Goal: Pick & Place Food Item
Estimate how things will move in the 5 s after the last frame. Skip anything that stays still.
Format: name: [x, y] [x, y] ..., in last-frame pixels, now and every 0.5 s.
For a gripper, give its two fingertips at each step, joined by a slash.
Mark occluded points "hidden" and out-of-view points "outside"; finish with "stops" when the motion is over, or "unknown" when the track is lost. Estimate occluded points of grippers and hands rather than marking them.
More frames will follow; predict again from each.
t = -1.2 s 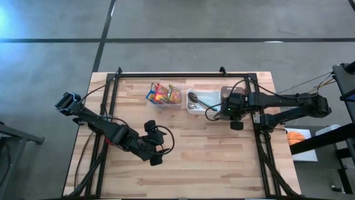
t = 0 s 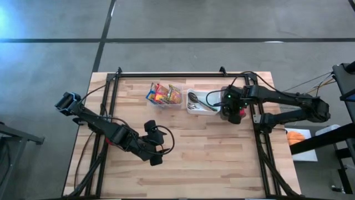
robot's left gripper: [167, 134]/[170, 148] [167, 134]/[170, 148] [167, 134]/[170, 148] [167, 134]/[170, 149] [165, 128]/[169, 142] [160, 133]/[159, 148] [152, 134]/[149, 148] [147, 131]/[143, 144] [146, 129]/[144, 142] [145, 127]/[143, 139] [144, 122]/[144, 134]
robot's right gripper: [228, 113]/[229, 109] [228, 113]/[229, 110] [227, 115]/[228, 111] [226, 117]/[228, 109] [226, 117]/[230, 107] [226, 108]/[229, 98] [231, 113]/[229, 102] [230, 127]/[224, 115] [230, 131]/[224, 118] [232, 131]/[227, 117] [230, 132]/[225, 118]

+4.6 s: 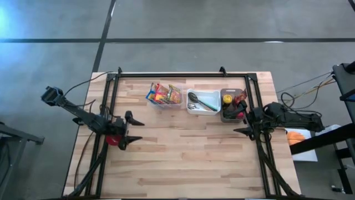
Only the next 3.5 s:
robot's left gripper: [145, 126]/[142, 139] [144, 120]/[144, 132] stops

